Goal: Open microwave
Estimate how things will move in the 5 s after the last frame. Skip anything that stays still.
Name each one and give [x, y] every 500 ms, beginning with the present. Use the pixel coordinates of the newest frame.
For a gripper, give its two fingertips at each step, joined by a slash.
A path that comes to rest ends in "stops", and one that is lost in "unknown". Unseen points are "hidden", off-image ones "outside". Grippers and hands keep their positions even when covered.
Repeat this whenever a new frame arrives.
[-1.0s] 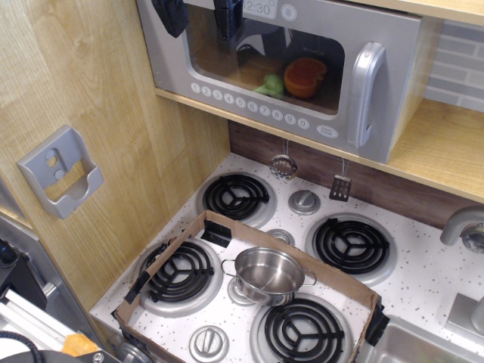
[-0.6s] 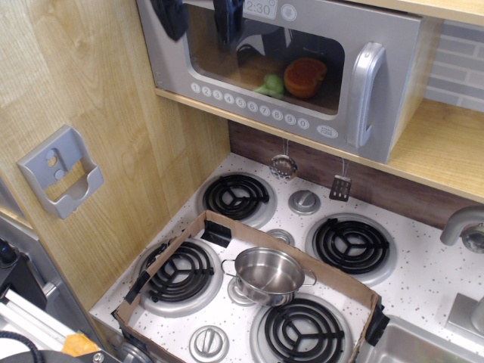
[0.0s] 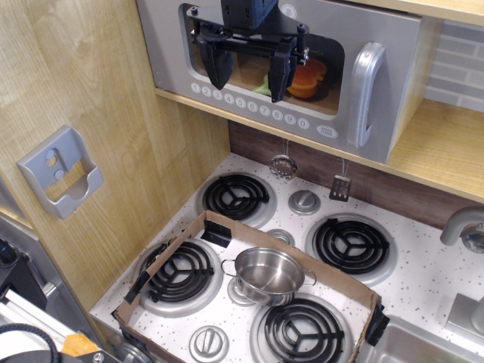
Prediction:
gray microwave door: [271, 64] [271, 64] [271, 64] [271, 64] [271, 64] [271, 64] [266, 69] [257, 77] [241, 89] [233, 93] [231, 95]
black robot gripper: [219, 89]/[275, 102] [268, 106]/[330, 119] [286, 107]/[346, 123] [305, 108]/[363, 126] [323, 105]/[377, 125] [332, 99]/[367, 113] [331, 110]/[358, 119] [288, 148]/[339, 158] [274, 200]/[346, 206] [363, 204]/[432, 214] [417, 178]/[482, 195]

